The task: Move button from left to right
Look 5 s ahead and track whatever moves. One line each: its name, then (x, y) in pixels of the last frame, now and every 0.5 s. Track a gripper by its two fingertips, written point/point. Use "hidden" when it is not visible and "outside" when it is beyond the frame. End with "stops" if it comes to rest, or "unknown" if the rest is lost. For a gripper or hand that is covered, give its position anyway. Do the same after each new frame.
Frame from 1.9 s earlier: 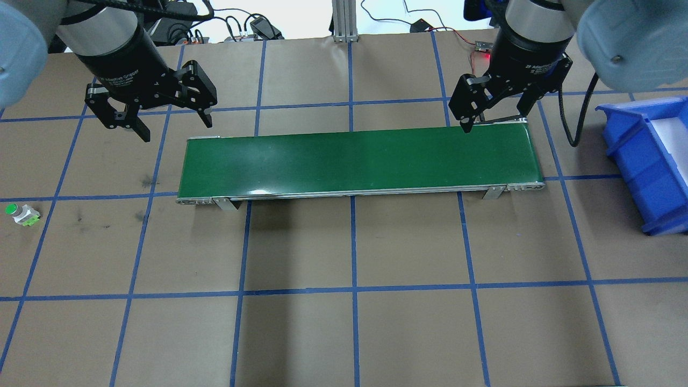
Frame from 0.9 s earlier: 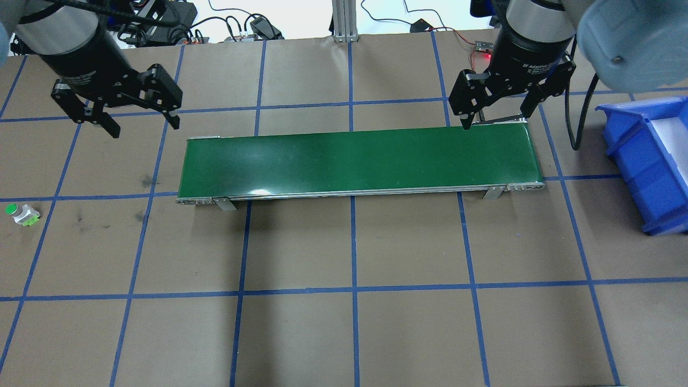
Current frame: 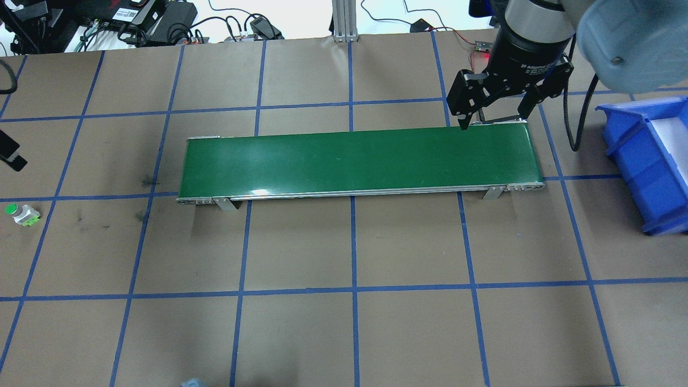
green push button with white body: (24, 215) (24, 215) (24, 215) (24, 215) (25, 215) (21, 214) (15, 199) (50, 161) (116, 147) (160, 150) (180, 151)
robot's left gripper: outside/(21, 165) outside outside/(3, 211) (12, 202)/(24, 223) (26, 216)/(27, 218) (21, 215)/(21, 215) (11, 204)/(11, 205) (46, 161)/(47, 161) (120, 146)/(121, 146) (166, 151)/(166, 151) (178, 154)/(178, 156)

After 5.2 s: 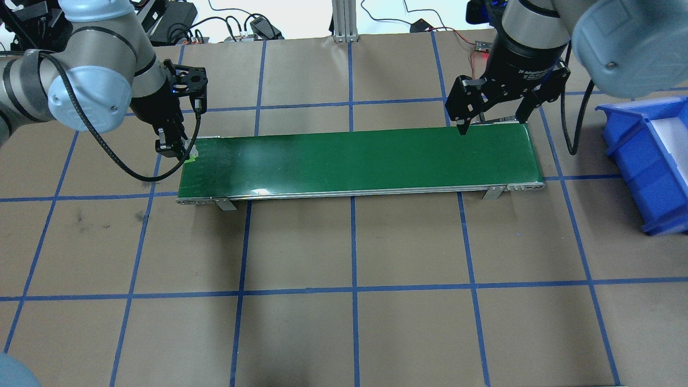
green push button with white body: (186, 152) (211, 148) (223, 154) (232, 160) (246, 159) (261, 158) (272, 158) (289, 157) (302, 157) (316, 155) (331, 155)
robot's left gripper: (185, 151)/(185, 153) (210, 148)/(210, 150) (222, 147)/(217, 168) (222, 141)/(213, 176) (222, 140)/(213, 175) (209, 142)/(210, 178) (181, 146)/(208, 173) (166, 147)/(214, 150) (148, 114)/(202, 109) (135, 98)/(194, 94) (139, 89)/(202, 86)
robot's right gripper: (463, 130)/(518, 120) (463, 130)/(518, 120) (463, 130)/(518, 120) (463, 130)/(518, 121) (463, 131)/(518, 121) (463, 131)/(518, 121) (461, 129)/(516, 120) (459, 126)/(514, 117) (461, 121)/(515, 111) (464, 122)/(519, 112) (468, 111)/(522, 103)

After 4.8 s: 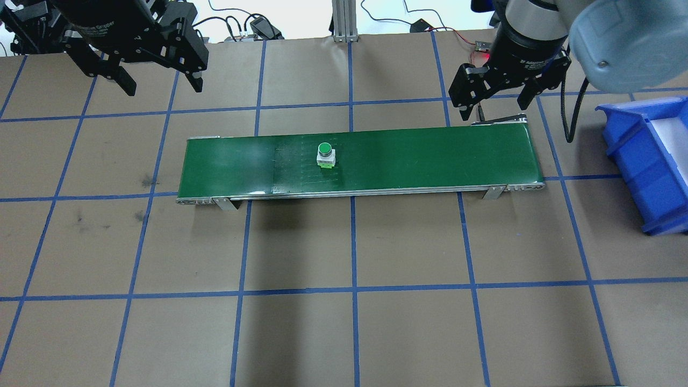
green push button with white body: (326, 155) (341, 154) (355, 154) (368, 153) (384, 153) (398, 152) (415, 152) (428, 151) (439, 149) (472, 121) (570, 95)
robot's left gripper: (136, 90)/(198, 87) (138, 88)/(203, 86) (134, 87)/(200, 84) (130, 86)/(197, 83) (129, 86)/(196, 83) (128, 86)/(195, 83) (120, 87)/(189, 85) (123, 89)/(191, 85) (131, 87)/(197, 81) (138, 77)/(202, 72) (144, 59)/(206, 54)
robot's right gripper: (465, 116)/(519, 107) (463, 101)/(514, 96) (446, 107)/(492, 105) (425, 112)/(466, 115) (408, 116)/(447, 124) (399, 128)/(437, 135) (400, 136)/(438, 142) (426, 152)/(438, 153) (437, 151)/(437, 151) (464, 125)/(464, 125) (565, 95)/(565, 95)

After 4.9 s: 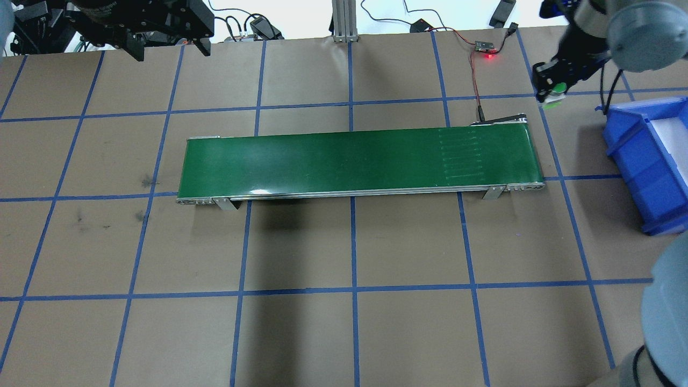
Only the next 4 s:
green push button with white body: (556, 95) (672, 96) hidden (681, 151) stops
robot's left gripper: (145, 55)/(206, 50) (134, 78)/(197, 75) (126, 84)/(189, 80) (123, 82)/(187, 78) (121, 84)/(185, 76) (120, 79)/(185, 71) (121, 66)/(185, 58) (142, 93)/(201, 87) (149, 106)/(209, 101)
robot's right gripper: (549, 97)/(549, 97) (666, 96)/(666, 96) outside (677, 146)/(678, 145) (659, 157)/outside (675, 150)/outside (676, 126)/outside (517, 108)/(575, 106) (452, 110)/(509, 110)

